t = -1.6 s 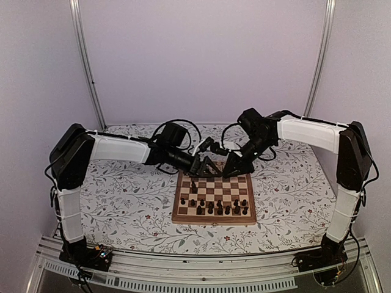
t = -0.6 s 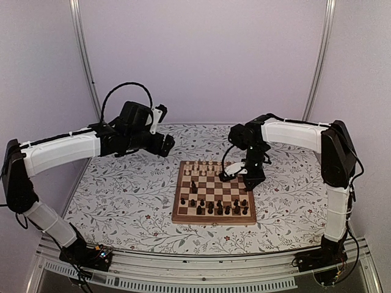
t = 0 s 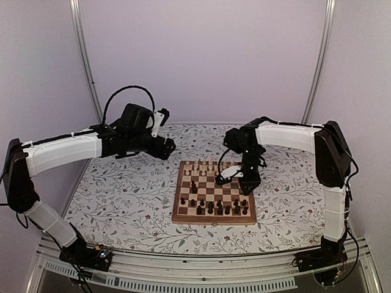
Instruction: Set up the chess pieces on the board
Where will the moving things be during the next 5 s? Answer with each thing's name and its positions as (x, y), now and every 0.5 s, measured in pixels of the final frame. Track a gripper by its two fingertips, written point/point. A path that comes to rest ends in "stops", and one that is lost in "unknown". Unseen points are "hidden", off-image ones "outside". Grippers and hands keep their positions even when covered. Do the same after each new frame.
black pawn: (246, 192) (243, 190) (240, 187) (238, 187) (236, 189) stops
black rook: (193, 185) (193, 185) (193, 185) (193, 185) (193, 185) (193, 185) (193, 185) hidden hidden (197, 170) (207, 166)
black knight: (194, 189) (194, 189) (194, 189) (194, 189) (194, 189) (194, 189) (194, 189) (194, 189) (196, 183) (200, 166) (212, 161)
robot's left gripper: (155, 139)/(174, 147) (157, 143)/(175, 151) (157, 142)/(175, 152) (158, 145)/(175, 155) (169, 165)/(181, 171) (185, 174)/(194, 181) (191, 180)/(200, 186) (193, 189)/(195, 191) (193, 187)/(194, 188) (196, 172)/(197, 173) (207, 167)/(208, 169)
robot's right gripper: (246, 195)/(245, 190) (246, 195)/(245, 191) (245, 190)/(244, 188) (236, 188)/(235, 183) (239, 163)/(239, 155) (242, 174)/(243, 167) (239, 175)/(240, 168) (239, 175)/(240, 168) (237, 171)/(238, 165) (230, 155)/(230, 152) (223, 157)/(220, 158)

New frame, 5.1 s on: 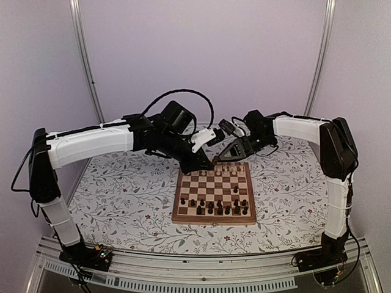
black rook: (210, 165) (212, 167) (195, 186) (182, 203) (181, 207) stops
black knight: (215, 161) (216, 162) (220, 164) (224, 165) (226, 166) (226, 165) (227, 166) (221, 178) (215, 192) stops
robot's left gripper: (210, 166)/(211, 168) (213, 167)/(214, 169) (196, 185)/(197, 187) (181, 205)/(182, 207) (180, 209)/(182, 211) (182, 207)/(184, 209) (182, 207)/(185, 212) (179, 189)/(185, 197) (165, 158)/(177, 166) (166, 160)/(178, 168) (183, 163)/(193, 173)
robot's right gripper: (220, 159)/(217, 161) (216, 162)/(215, 163) (219, 165)/(219, 165) (224, 162)/(223, 161) (225, 164)/(225, 163) (225, 164)/(225, 163) (225, 164)/(226, 163) (222, 177)/(223, 175) (213, 194)/(213, 191) (214, 197)/(214, 191) (225, 172)/(226, 164)

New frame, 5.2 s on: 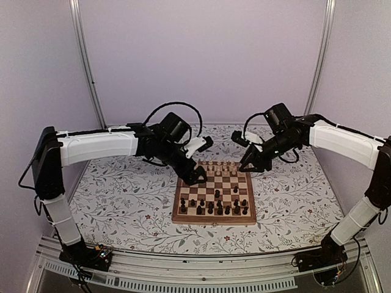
black knight: (217, 193) (217, 193) (217, 194) (217, 196) (217, 197) (217, 198) (217, 197) (218, 197) (209, 184) (195, 198) (191, 205)
robot's left gripper: (193, 165)/(206, 180) (205, 173)/(216, 189) (215, 183)/(220, 191) (214, 185)/(219, 193) (214, 188)/(219, 197) (215, 191)/(218, 197) (216, 193)/(219, 198) (218, 195)/(218, 196) (211, 181)/(211, 182) (189, 201)/(190, 203) (190, 204)/(191, 206)
robot's right gripper: (240, 170)/(241, 163) (246, 174)/(247, 167) (245, 175)/(247, 168) (245, 175)/(246, 169) (245, 176)/(246, 169) (245, 176)/(246, 170) (244, 177)/(246, 170) (244, 177)/(246, 171) (244, 177)/(245, 171) (246, 174)/(247, 168) (249, 173)/(251, 167)

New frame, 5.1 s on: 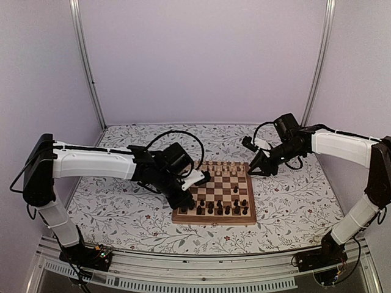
black pawn: (236, 189) (236, 189) (236, 189) (236, 189) (236, 189) (236, 190) (233, 193) (231, 196) (228, 201) stops
robot's left gripper: (190, 204)/(191, 206) (190, 207)/(191, 209) (191, 206)/(194, 211) (191, 192)/(196, 200) (169, 112)/(192, 129) (166, 125)/(187, 142) (168, 126)/(188, 143) (170, 127)/(189, 144) (172, 128)/(190, 145) stops
robot's right gripper: (249, 173)/(251, 166) (249, 173)/(251, 166) (249, 173)/(251, 167) (249, 174)/(250, 167) (241, 183)/(241, 178) (236, 190)/(237, 184) (233, 189)/(234, 187) (230, 194)/(230, 192) (226, 199)/(226, 198) (226, 202)/(226, 199) (226, 199)/(226, 194)

